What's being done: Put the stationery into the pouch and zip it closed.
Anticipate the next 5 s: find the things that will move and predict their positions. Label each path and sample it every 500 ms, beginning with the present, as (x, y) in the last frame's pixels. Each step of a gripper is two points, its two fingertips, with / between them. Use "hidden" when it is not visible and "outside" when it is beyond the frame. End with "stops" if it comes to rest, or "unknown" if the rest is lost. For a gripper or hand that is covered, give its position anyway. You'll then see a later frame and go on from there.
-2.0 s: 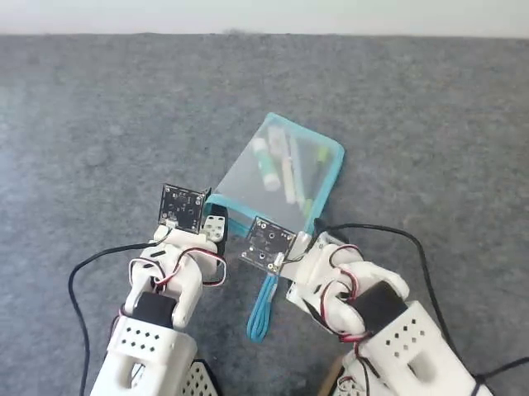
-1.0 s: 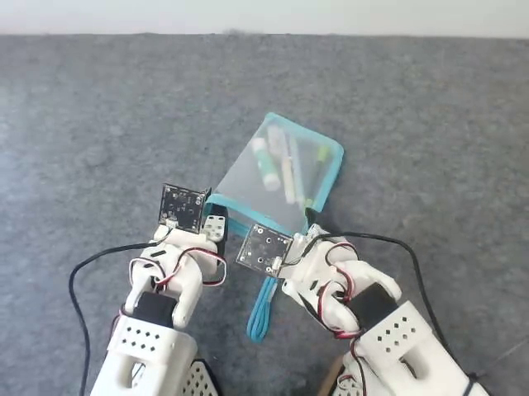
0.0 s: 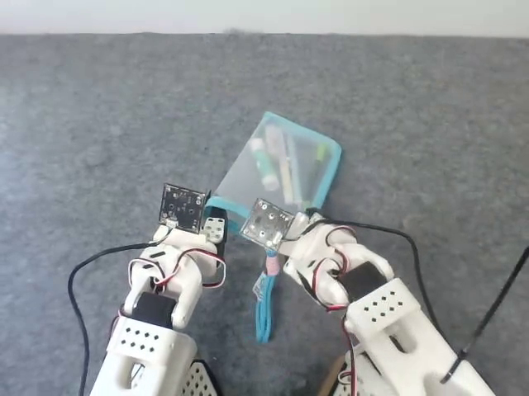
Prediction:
blue mesh zipper pouch: (274, 181) (269, 174) (264, 141) (258, 138) (250, 159) (249, 168) (254, 165) (245, 158) stops
green and white glue stick: (264, 163) (256, 161) hidden hidden hidden hidden hidden (239, 139) stops
left gripper: (211, 191)/(217, 195) (205, 187)/(212, 191) (203, 194)/(240, 210) (215, 196)/(262, 218) (224, 197)/(269, 219) (227, 198)/(260, 214) (233, 200)/(244, 206) (213, 194)/(224, 198) (208, 191)/(218, 195) stops
right gripper: (294, 212)/(301, 207) (291, 203)/(297, 198) (294, 162)/(300, 157) (288, 156)/(294, 151) (276, 181)/(282, 176) (278, 192)/(284, 187) (288, 191)/(294, 186) (312, 194)/(332, 179) (277, 216)/(302, 190) (254, 210)/(281, 184) (238, 197)/(267, 173)

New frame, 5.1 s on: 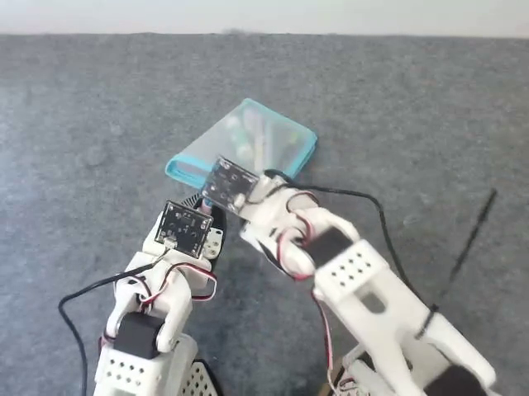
blue mesh zipper pouch: (242, 155) (243, 154) (252, 157) (271, 161) (291, 164) (287, 170) (278, 177) (287, 182) (296, 188) stops
green and white glue stick: (239, 139) (240, 139) (245, 143) (259, 146) (275, 150) (275, 152) (271, 156) (277, 164) (283, 171) stops
left gripper: (207, 191)/(218, 195) (209, 191)/(220, 195) (210, 192)/(221, 196) (210, 192)/(222, 196) (210, 192)/(222, 196) (208, 191)/(223, 196) (205, 191)/(227, 197) (199, 190)/(234, 199) (194, 189)/(240, 201) (187, 188)/(238, 198) (169, 181)/(222, 184)
right gripper: (235, 194)/(264, 171) (247, 183)/(257, 174) (263, 183)/(269, 178) (288, 186)/(294, 181) (316, 190)/(322, 186) (336, 196)/(348, 188) (344, 202)/(362, 190) (341, 203)/(358, 193) (337, 204)/(354, 197) stops

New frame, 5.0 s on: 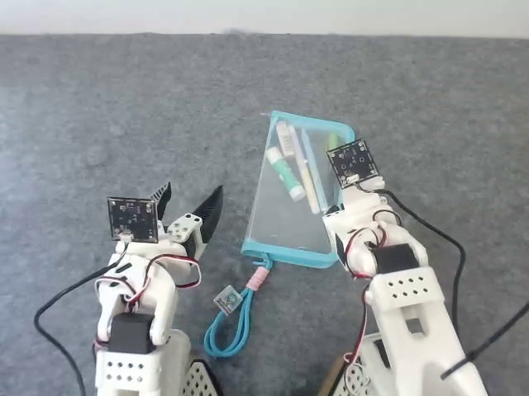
left gripper: (169, 181)/(222, 184) (169, 181)/(222, 184) (169, 181)/(222, 183) (170, 179)/(223, 181) (171, 177)/(223, 180) (171, 176)/(223, 178) (175, 194)/(225, 197) (177, 235)/(228, 242) (178, 244)/(228, 252) stops
right gripper: (336, 205)/(350, 198) (339, 202)/(347, 200) (333, 205)/(341, 202) (333, 216)/(340, 214) (333, 228)/(340, 226) (334, 245)/(341, 242) (337, 259)/(344, 256) (341, 261)/(349, 258) stops

